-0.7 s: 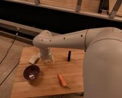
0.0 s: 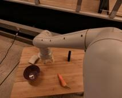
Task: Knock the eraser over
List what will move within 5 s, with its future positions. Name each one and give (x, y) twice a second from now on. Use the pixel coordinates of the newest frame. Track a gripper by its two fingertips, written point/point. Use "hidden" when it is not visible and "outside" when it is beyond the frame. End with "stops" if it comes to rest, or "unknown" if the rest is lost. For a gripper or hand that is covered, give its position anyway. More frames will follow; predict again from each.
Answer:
robot's right gripper: (44, 65)/(55, 64) (44, 65)/(55, 64) (44, 65)/(55, 64) (44, 65)/(55, 64) (44, 65)/(55, 64) (44, 65)/(55, 64) (48, 62)/(59, 61) (53, 58)/(63, 58) (56, 55)/(66, 55) (60, 53)/(69, 54) (63, 55)/(72, 55)

